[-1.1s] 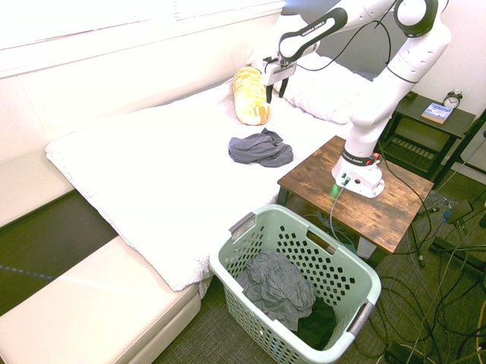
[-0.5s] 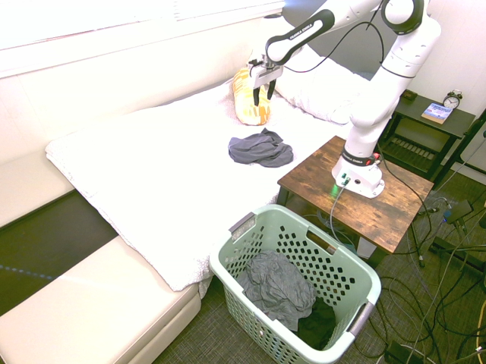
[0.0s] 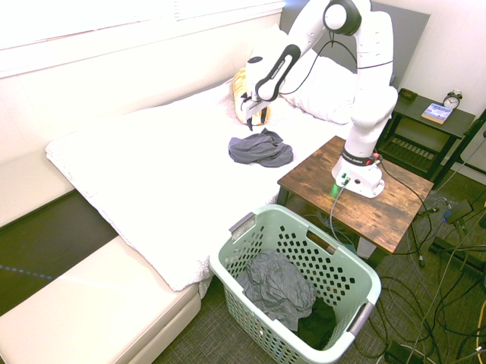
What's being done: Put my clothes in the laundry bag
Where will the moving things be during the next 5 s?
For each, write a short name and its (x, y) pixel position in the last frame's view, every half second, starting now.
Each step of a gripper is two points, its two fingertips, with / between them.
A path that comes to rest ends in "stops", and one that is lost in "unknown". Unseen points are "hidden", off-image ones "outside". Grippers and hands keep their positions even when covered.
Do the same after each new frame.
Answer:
dark gray shirt: (260, 149) (260, 149) (260, 149) (260, 150) (260, 150) (260, 151) (257, 151) (233, 146) (234, 162) (258, 195) (286, 230)
robot gripper: (251, 130)/(263, 123) (249, 144)/(260, 136) (252, 155)/(264, 147) (253, 158)/(264, 151) (254, 159)/(262, 153) (255, 158)/(260, 154) (251, 155)/(254, 151) (229, 131)/(232, 127) (233, 146)/(235, 142) (269, 186)/(270, 180) (309, 228)/(309, 221)

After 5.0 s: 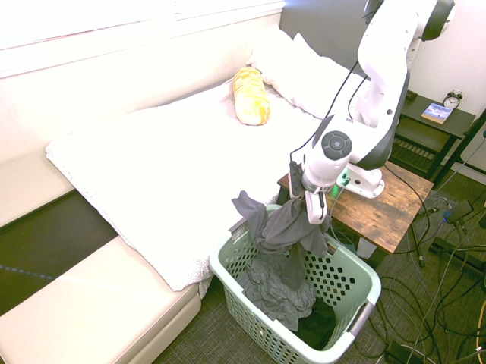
dark gray shirt: (286, 230) (283, 245) (280, 259) (277, 273) (277, 273) (277, 273) (277, 273) (277, 273) (278, 274) (279, 276) (280, 279)
robot gripper: (309, 228)/(309, 221) (287, 214)/(290, 204) (265, 199)/(272, 188) (244, 187)/(254, 173) (244, 200)/(255, 188) (244, 213)/(256, 203) (246, 214)/(255, 206) (248, 212)/(253, 208) (250, 214)/(253, 210) (259, 219)/(262, 215) (273, 228)/(275, 223)

